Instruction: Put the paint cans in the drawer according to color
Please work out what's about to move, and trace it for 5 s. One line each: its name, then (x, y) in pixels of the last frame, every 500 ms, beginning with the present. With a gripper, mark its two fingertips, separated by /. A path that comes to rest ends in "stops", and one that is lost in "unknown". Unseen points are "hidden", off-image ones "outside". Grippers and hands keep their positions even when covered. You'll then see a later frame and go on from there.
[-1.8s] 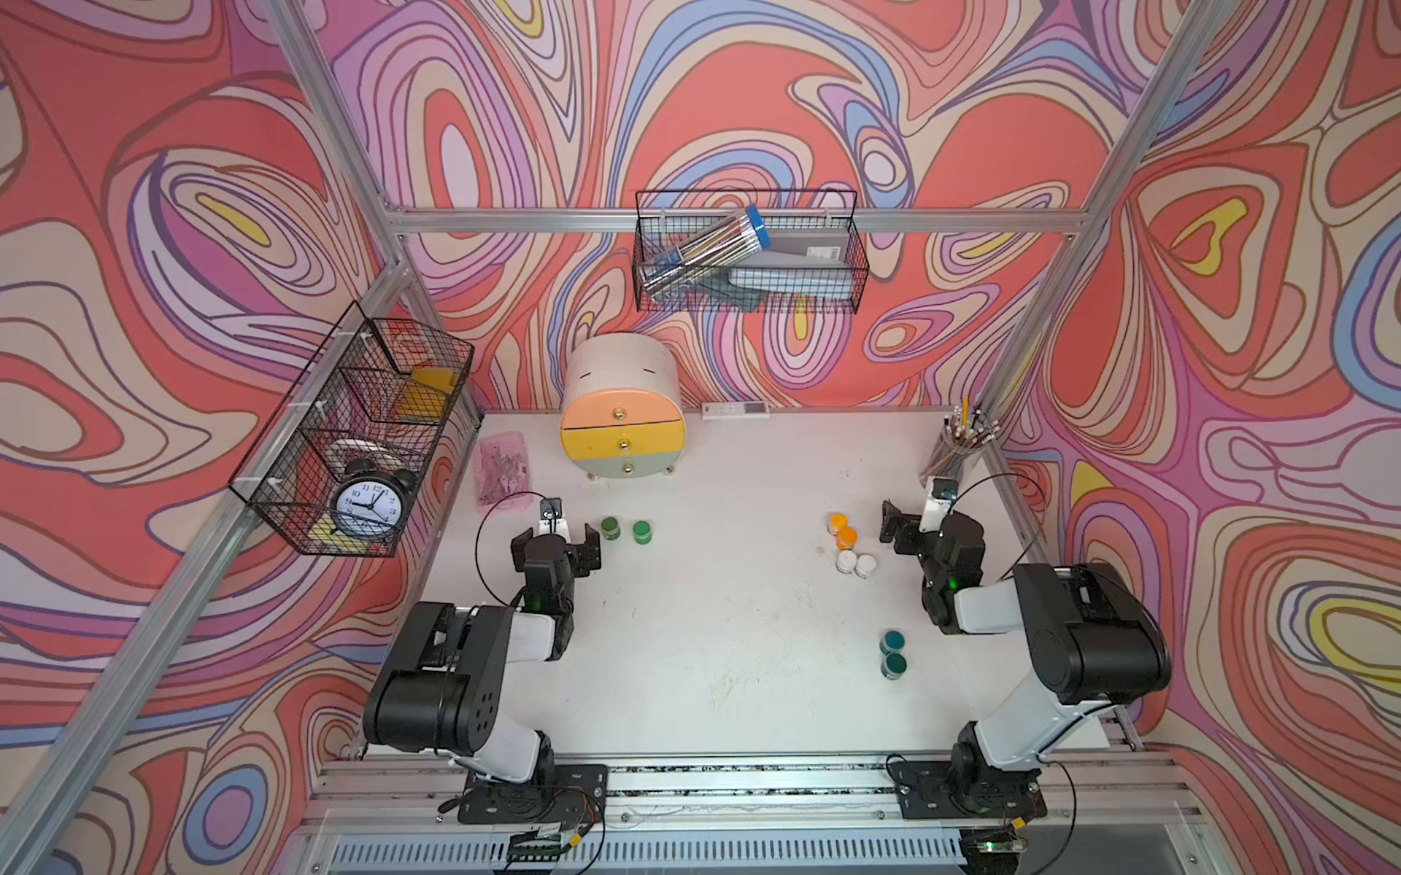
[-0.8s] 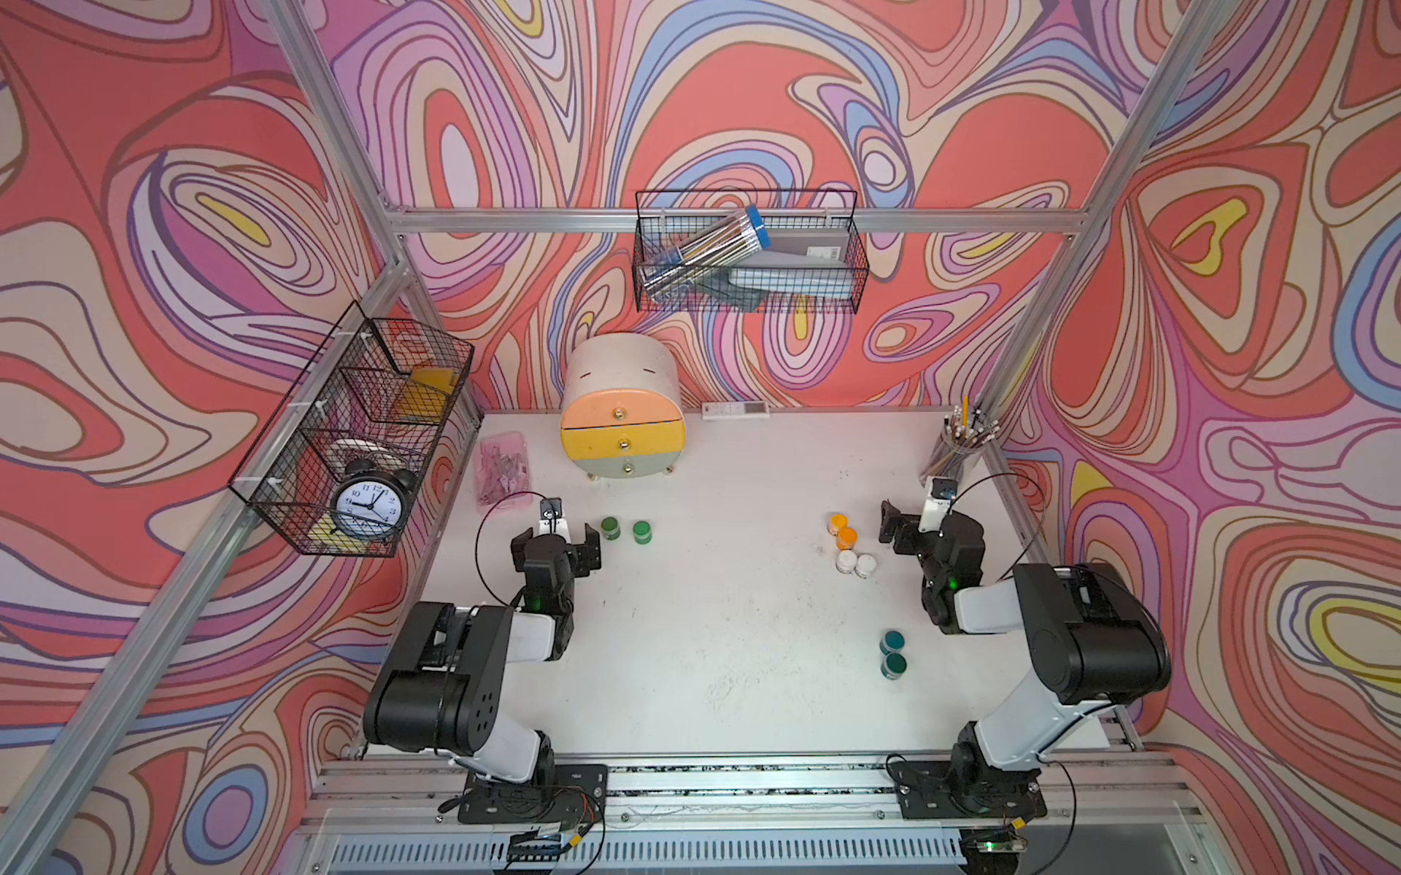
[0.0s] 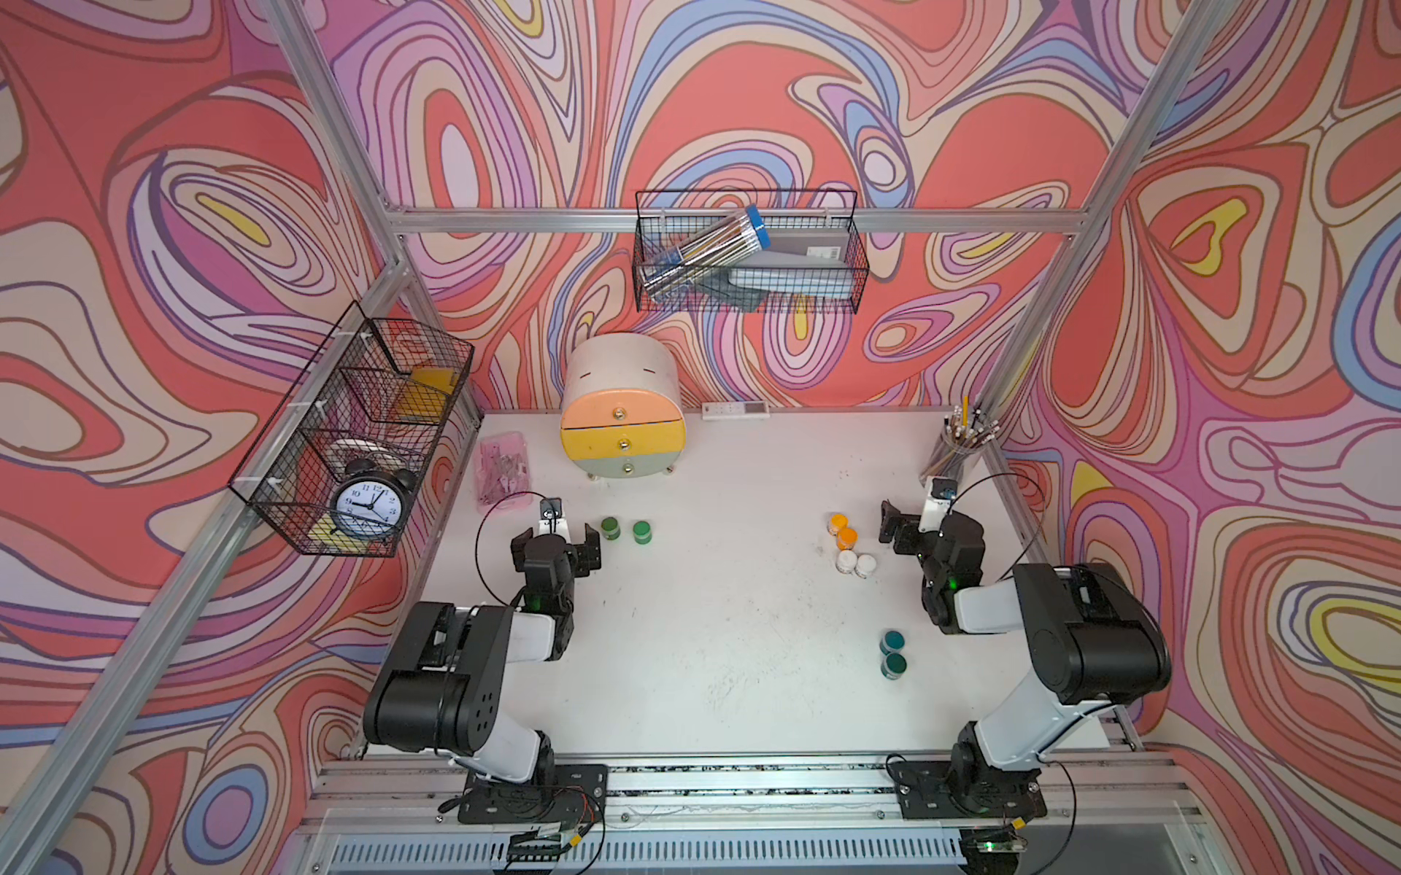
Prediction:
rounded white drawer cabinet: (622, 405) (622, 405) (622, 405) (622, 405) (623, 405) (624, 403) (637, 405) (662, 418) (692, 440) (723, 460) (738, 464)
orange drawer with knob: (620, 407) (620, 407) (620, 407) (620, 407) (621, 407) (622, 406) (633, 409) (659, 424) (689, 447) (721, 471) (738, 476)
robot's left gripper: (533, 531)/(587, 527) (529, 532)/(584, 527) (536, 514)/(584, 489) (550, 423)/(593, 393) (554, 404)/(595, 375) (566, 395)/(601, 365) (577, 397)/(608, 366) (600, 410)/(633, 380) (632, 432)/(671, 406) (669, 449)/(714, 427) (679, 458)/(725, 437)
robot's right gripper: (884, 504)/(935, 508) (884, 505)/(934, 508) (874, 492)/(928, 493) (770, 422)/(815, 418) (702, 403)/(734, 407) (682, 393)/(702, 408) (684, 394)/(700, 411) (699, 401)/(716, 420) (731, 426)/(751, 447) (757, 453)/(789, 466) (766, 433)/(795, 445)

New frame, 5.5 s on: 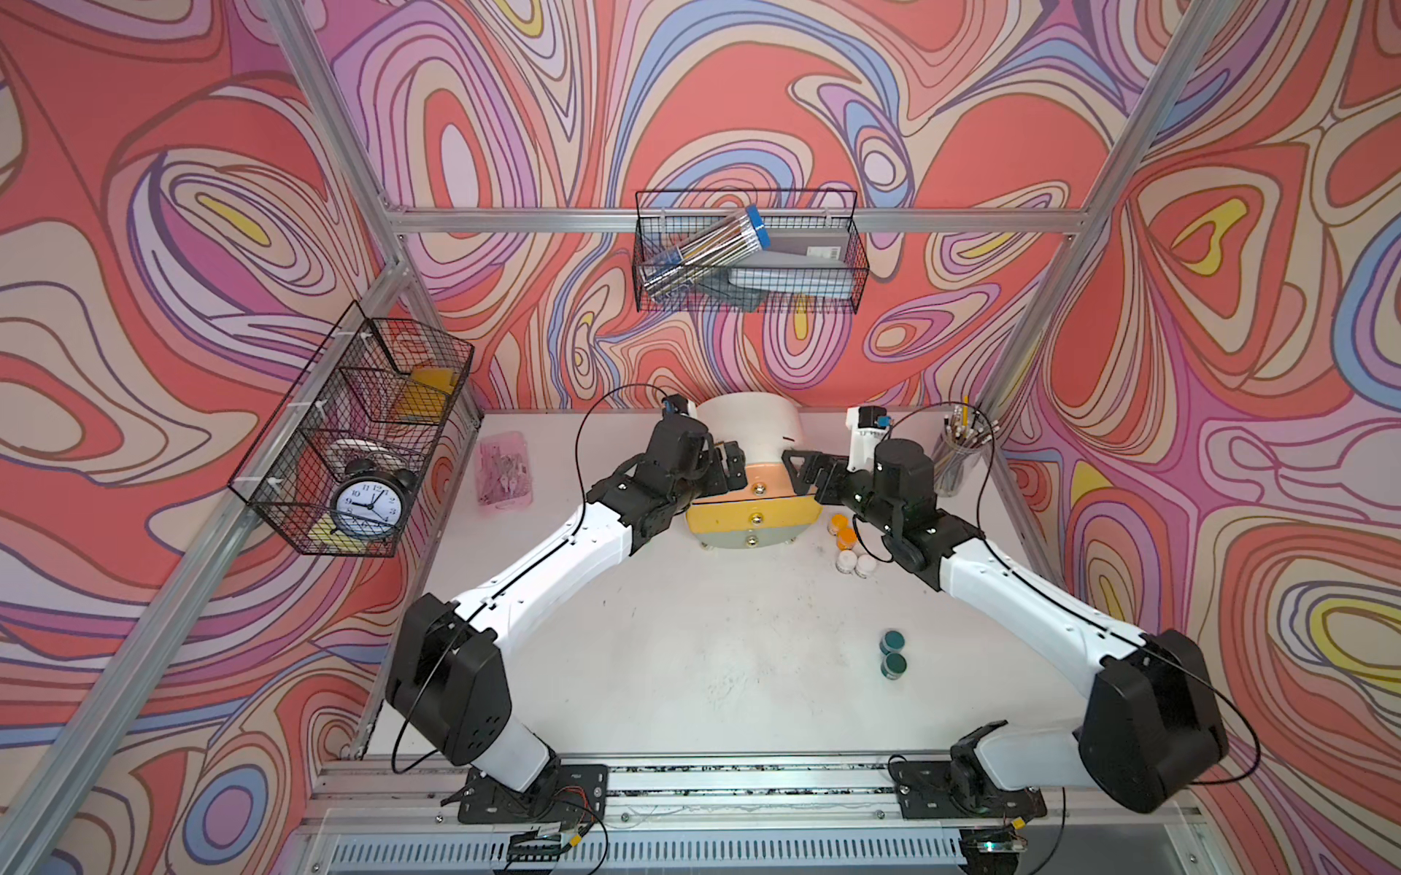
robot's left gripper: (688, 466)/(741, 456) (687, 447)/(745, 451) (688, 445)/(742, 450) (664, 454)/(712, 445) stops
robot's right gripper: (787, 454)/(831, 459) (789, 508)/(831, 494) (744, 519)/(767, 502) (744, 504)/(762, 493) (750, 488)/(762, 483) (751, 490)/(767, 483) (750, 491)/(767, 484) (751, 488)/(764, 483) (763, 496)/(776, 492) (777, 516)/(789, 511) (781, 541)/(794, 536)

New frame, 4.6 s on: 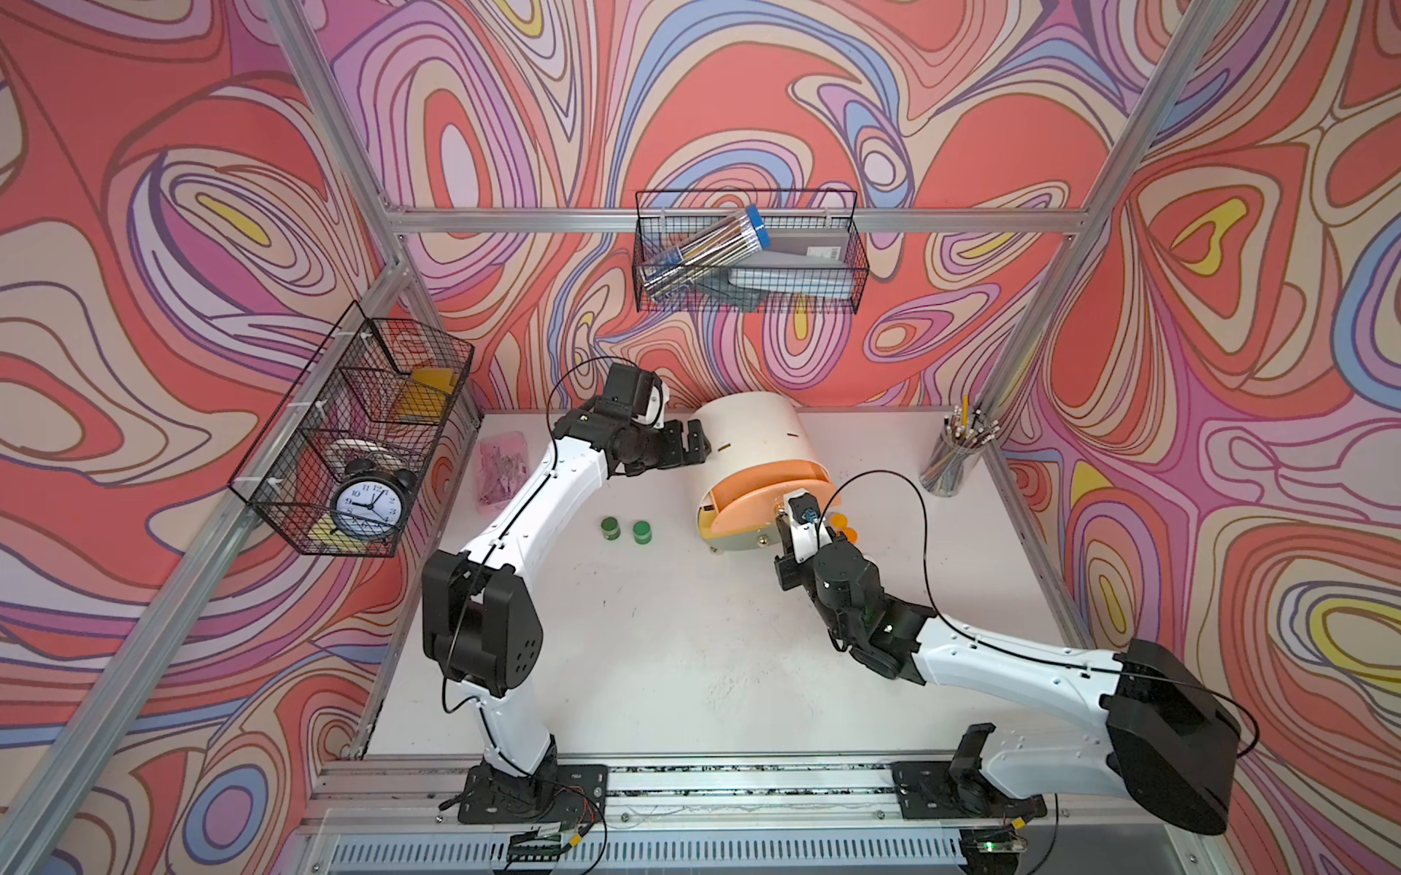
robot's right gripper: (778, 521)/(790, 517) (776, 544)/(797, 535) (793, 512)/(815, 512) (800, 480)/(824, 477) (787, 514)/(806, 514) (777, 509)/(795, 512) (774, 508)/(790, 511) (776, 507)/(786, 510) (787, 515)/(797, 517) (788, 532)/(799, 535) (789, 540)/(839, 542)

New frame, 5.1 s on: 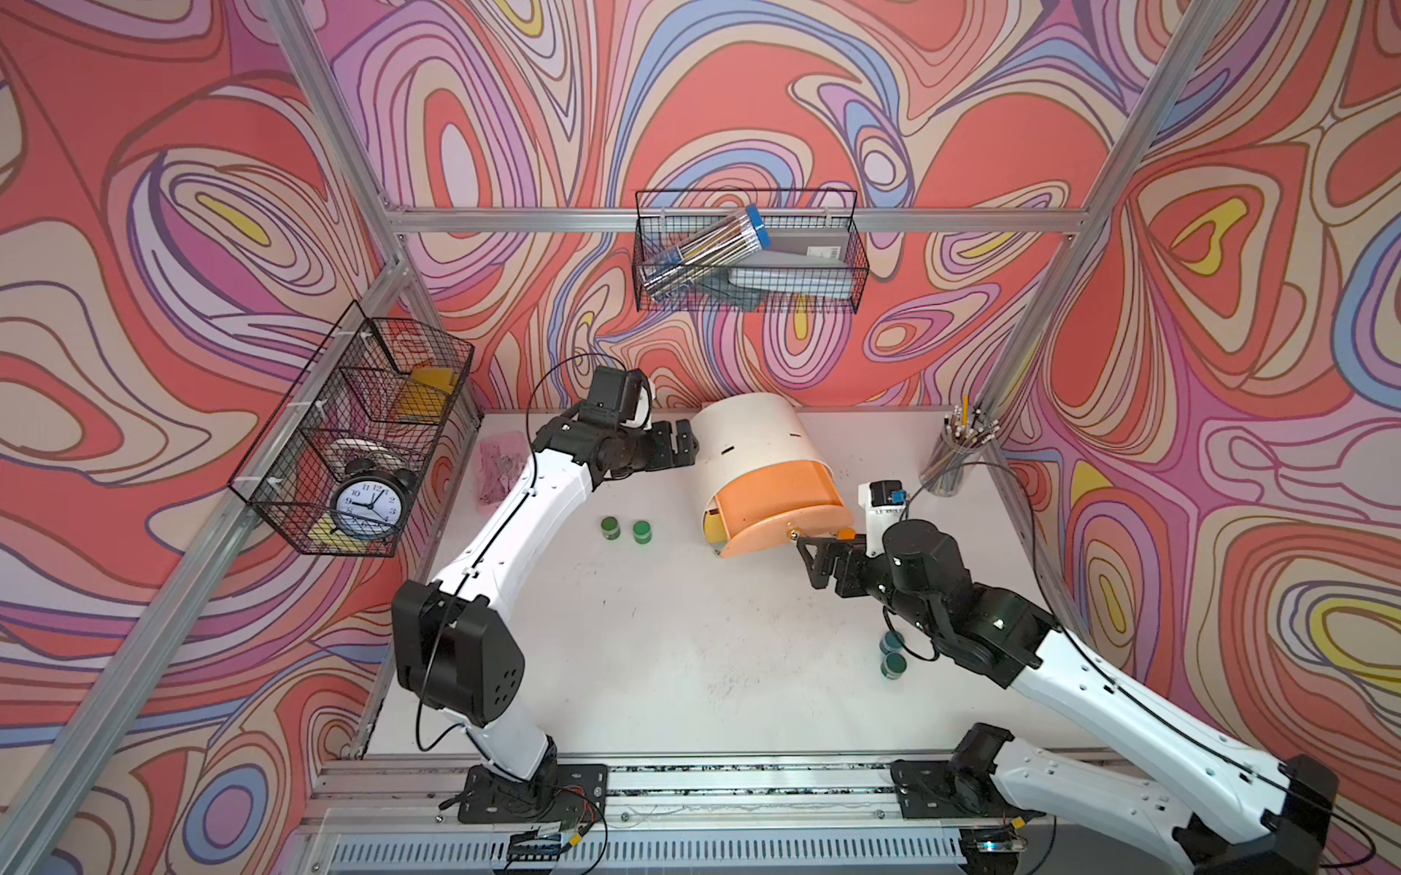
green paint can: (609, 527) (609, 527) (609, 527) (609, 527) (609, 527) (606, 521) hidden hidden (768, 508) stops
robot's left gripper: (645, 456)/(697, 447) (585, 522)/(638, 511) (592, 517)/(628, 507) (589, 529)/(620, 520) (598, 526)/(615, 520) (623, 458)/(643, 452) (768, 440)/(792, 445) (763, 475)/(787, 482) (748, 477)/(779, 487) (596, 500)/(645, 495) (625, 535)/(664, 530)
robot's right gripper: (802, 541)/(856, 539) (817, 565)/(868, 546) (817, 574)/(862, 549) (815, 580)/(858, 553) (816, 579)/(859, 551) (818, 577)/(861, 550) (837, 567)/(884, 545) (836, 567)/(884, 546) (835, 567)/(884, 546) (824, 575)/(870, 551) (823, 575)/(869, 551)

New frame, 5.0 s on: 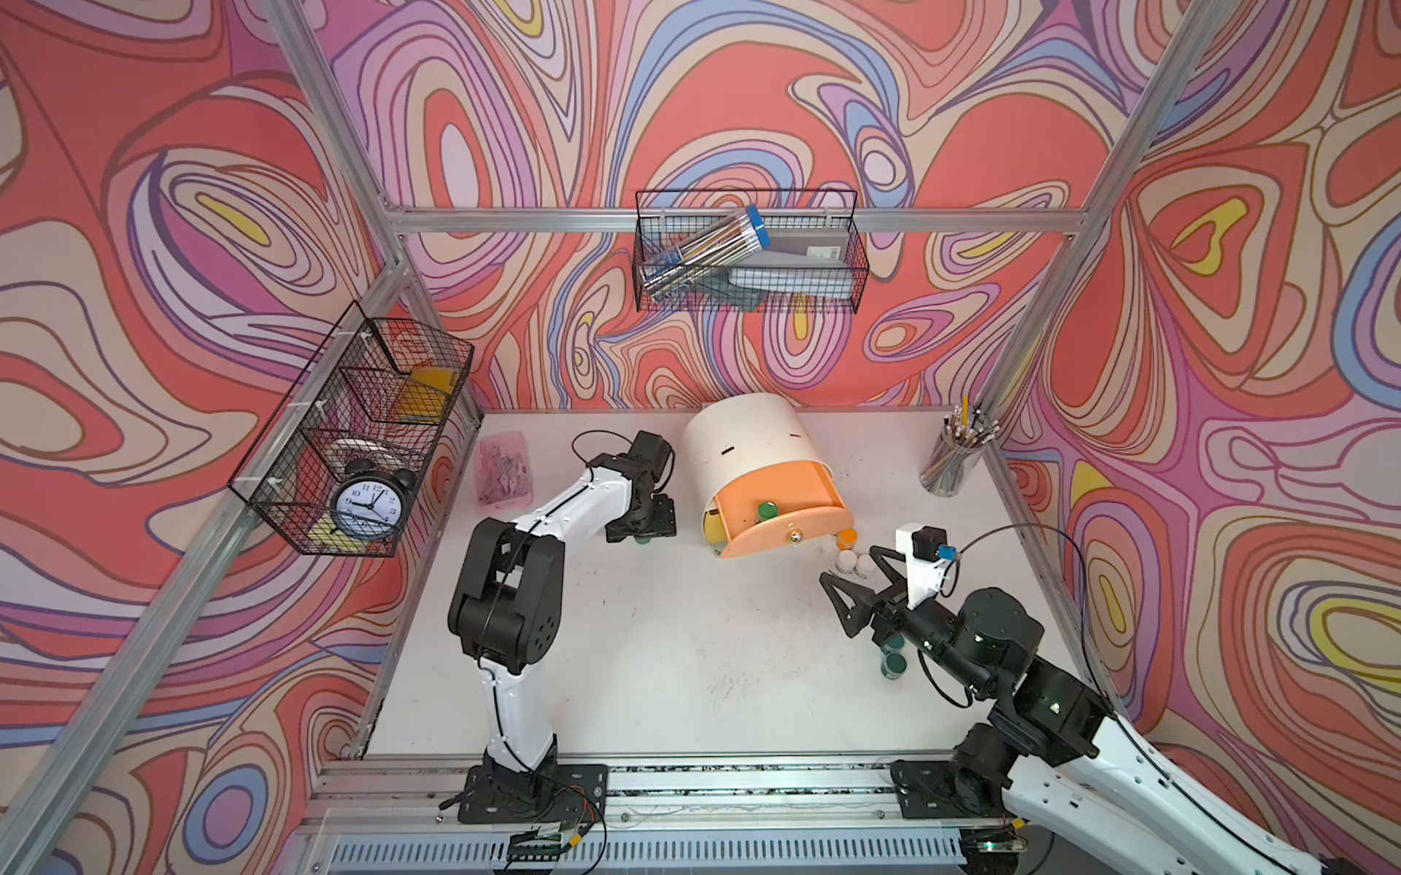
green paint can: (641, 532) (641, 532) hidden hidden hidden hidden (786, 501) stops
robot's left gripper: (625, 534)/(665, 529) (627, 531)/(653, 527) (620, 510)/(638, 507) (768, 416)/(791, 421) (787, 476)/(809, 486) (756, 468)/(814, 495) (657, 478)/(724, 507) (643, 491)/(707, 523) (640, 488)/(704, 520) (618, 484)/(685, 512) (622, 485)/(688, 513)
robot's right gripper: (823, 575)/(869, 551) (822, 576)/(869, 551) (822, 576)/(868, 551) (833, 571)/(882, 552) (859, 583)/(909, 577) (891, 602)/(942, 633) (875, 634)/(914, 647) (880, 634)/(902, 643) (903, 581)/(921, 589) (858, 461)/(878, 467) (796, 471)/(818, 475)

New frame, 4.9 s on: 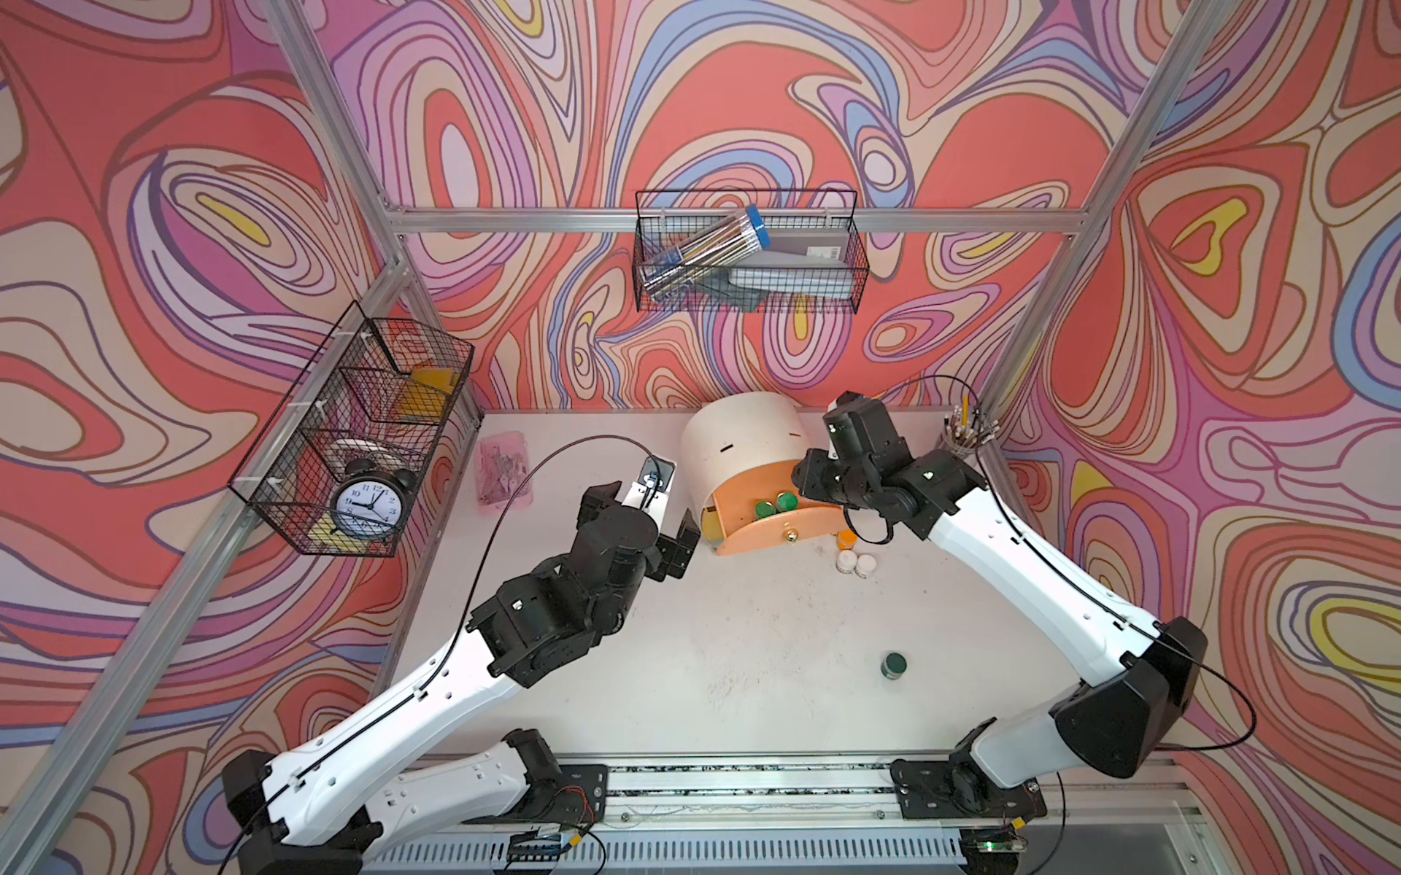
teal paint can: (893, 665) (893, 665) (893, 665) hidden hidden hidden hidden hidden (759, 492) stops
robot's left gripper: (621, 485)/(687, 512) (622, 486)/(689, 513) (622, 486)/(689, 513) (622, 486)/(689, 513) (623, 486)/(690, 514) (623, 486)/(690, 514) (623, 486)/(690, 513) (619, 486)/(686, 512) (620, 486)/(688, 513) (608, 472)/(673, 479) (680, 422)/(732, 422)
robot's right gripper: (799, 471)/(817, 474) (802, 469)/(836, 475) (893, 563)/(929, 576) (889, 674)/(922, 691) (878, 666)/(910, 681) (884, 652)/(904, 661) (871, 490)/(891, 500) (763, 470)/(783, 475) (750, 470)/(780, 476) (795, 508)/(824, 501) (793, 543)/(821, 535)

